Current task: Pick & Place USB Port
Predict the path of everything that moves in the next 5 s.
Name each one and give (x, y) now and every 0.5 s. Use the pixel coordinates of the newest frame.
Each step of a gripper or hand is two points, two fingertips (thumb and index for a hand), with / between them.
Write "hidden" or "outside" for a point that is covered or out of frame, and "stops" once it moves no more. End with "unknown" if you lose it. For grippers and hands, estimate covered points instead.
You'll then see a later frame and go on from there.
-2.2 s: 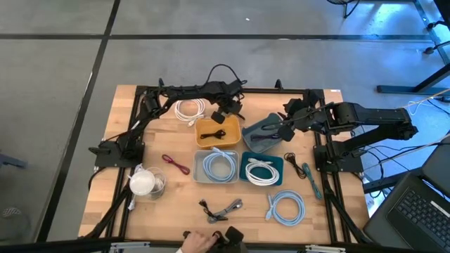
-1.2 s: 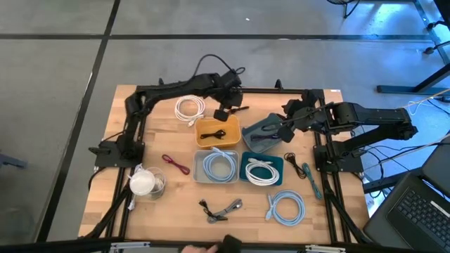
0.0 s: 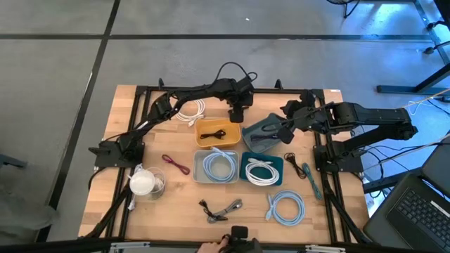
small black cable bundle: hidden hidden (238, 110) (238, 110) (238, 110) (238, 109) (238, 106) (237, 101) (229, 105) (225, 107) (220, 109)
robot's left gripper: (242, 107)/(242, 112) (241, 105)/(241, 111) (234, 98)/(234, 102) (202, 105)/(202, 110) (191, 107)/(191, 111) (192, 107)/(192, 112) (192, 107)/(192, 112) (193, 112)/(194, 116) (201, 109)/(200, 115) (217, 105)/(217, 117) (221, 100)/(221, 114)
robot's right gripper: (276, 116)/(280, 109) (276, 117)/(280, 109) (262, 109)/(265, 102) (247, 110)/(247, 103) (241, 113)/(241, 106) (240, 110)/(240, 106) (242, 105)/(242, 105) (245, 100)/(245, 100) (232, 108)/(232, 108) (225, 111)/(225, 111) (226, 112)/(226, 112)

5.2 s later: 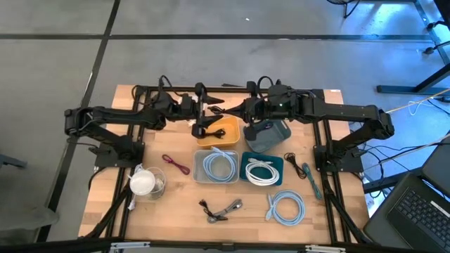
small black cable bundle: (219, 110) (220, 110) (221, 110) (221, 110) hidden hidden (219, 138) stops
hand on the left: outside outside outside outside outside outside outside outside (143, 247)/(140, 245) (154, 242)/(147, 246) (157, 242)/(149, 246)
robot's left gripper: (225, 102)/(224, 116) (229, 115)/(229, 116) (230, 117)/(230, 118) (222, 112)/(222, 113) (220, 130)/(220, 131) (218, 131)/(218, 136) (216, 120)/(216, 129) (195, 100)/(197, 109) (180, 101)/(181, 109) (183, 112)/(181, 119) (182, 117)/(181, 119)
robot's right gripper: (225, 112)/(225, 112) (226, 113)/(226, 113) (248, 98)/(250, 93) (264, 95)/(268, 89) (266, 97)/(270, 90) stops

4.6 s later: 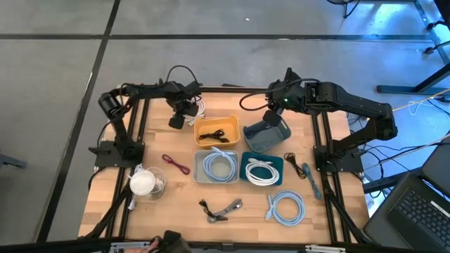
coiled white cable: (190, 110) (186, 108) (185, 94) (189, 88) (197, 94) (210, 98) (215, 100) (217, 101) (231, 100) (261, 120) (261, 164)
robot's left gripper: (184, 113)/(182, 120) (178, 118)/(178, 119) (182, 101)/(183, 102) (184, 111)/(183, 113) (198, 113)/(197, 115) (209, 114)/(209, 115) (213, 119)/(213, 120) (213, 124)/(212, 126) (217, 115)/(212, 125) (213, 103)/(207, 118) (213, 101)/(207, 116)
robot's right gripper: (266, 99)/(270, 93) (267, 100)/(270, 94) (267, 100)/(271, 94) (260, 102)/(263, 95) (233, 123)/(233, 115) (224, 128)/(223, 120) (218, 123)/(218, 116) (212, 123)/(212, 116) (225, 109)/(225, 107) (262, 145)/(262, 144) (270, 181)/(269, 179)

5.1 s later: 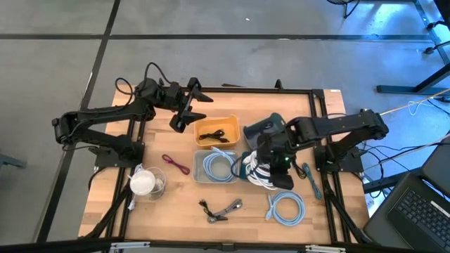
maroon cable bundle: (176, 164) (176, 164) (176, 164) (176, 164) (176, 164) (176, 164) (176, 164) (176, 164) (176, 164) (176, 157) (196, 137)
robot's left gripper: (213, 101)/(207, 116) (212, 103)/(207, 117) (212, 104)/(206, 118) (211, 104)/(205, 118) (204, 119)/(192, 131) (194, 140)/(190, 150) (183, 149)/(177, 158) (180, 156)/(174, 165) (179, 163)/(176, 169) (174, 164)/(174, 164) (194, 137)/(194, 137)
robot's right gripper: (269, 181)/(269, 180) (265, 185)/(265, 184) (263, 178)/(263, 178) (258, 179)/(259, 174) (272, 155)/(276, 146) (281, 141)/(286, 132) (282, 135)/(287, 127) stops

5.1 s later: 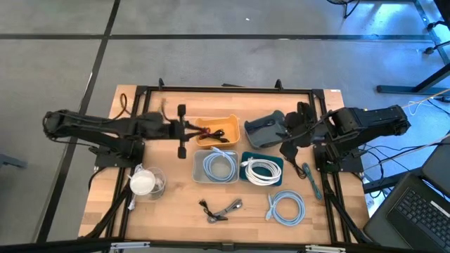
maroon cable bundle: (203, 131) (223, 128) (244, 126) (250, 125) (252, 123) (270, 108) (268, 117) (265, 125) (264, 133) (266, 137) (266, 137)
robot's left gripper: (206, 130)/(206, 131) (224, 128)/(224, 129) (248, 126)/(247, 126) (255, 125)/(255, 126) (255, 124)/(252, 129) (225, 107)/(223, 117) (205, 110)/(204, 119) (199, 111)/(198, 121) stops
robot's right gripper: (276, 134)/(281, 124) (257, 129)/(260, 117) (250, 128)/(253, 116) (251, 124)/(251, 120) (254, 117)/(255, 117) (269, 107)/(269, 107) (263, 105)/(263, 105) (264, 124)/(264, 124) (261, 132)/(262, 131) (260, 129)/(261, 125) (277, 143)/(279, 139)

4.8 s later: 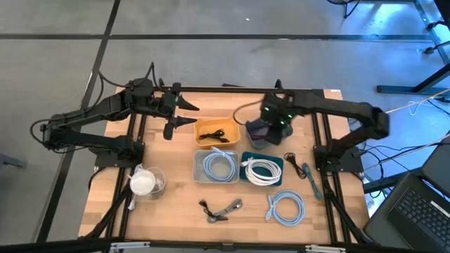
looped black cable: (295, 165) (295, 165) (295, 165) (295, 165) hidden hidden (280, 138) (255, 124) (243, 120) (234, 118) (229, 114)
robot's left gripper: (199, 110)/(198, 120) (199, 112)/(197, 122) (199, 112)/(197, 122) (199, 112)/(197, 122) (199, 112)/(197, 122) (199, 112)/(198, 122) (209, 112)/(207, 122) (235, 119)/(231, 130) (239, 118)/(235, 128) (238, 120)/(237, 122) (232, 116)/(231, 117)
robot's right gripper: (270, 133)/(271, 128) (289, 156)/(292, 153) (295, 161)/(298, 159) (295, 165)/(299, 162) (292, 170)/(297, 167) (291, 163)/(292, 163) (276, 135)/(277, 134) (252, 126)/(253, 125) (236, 125)/(236, 124) (233, 123)/(233, 122) (250, 114)/(255, 104)

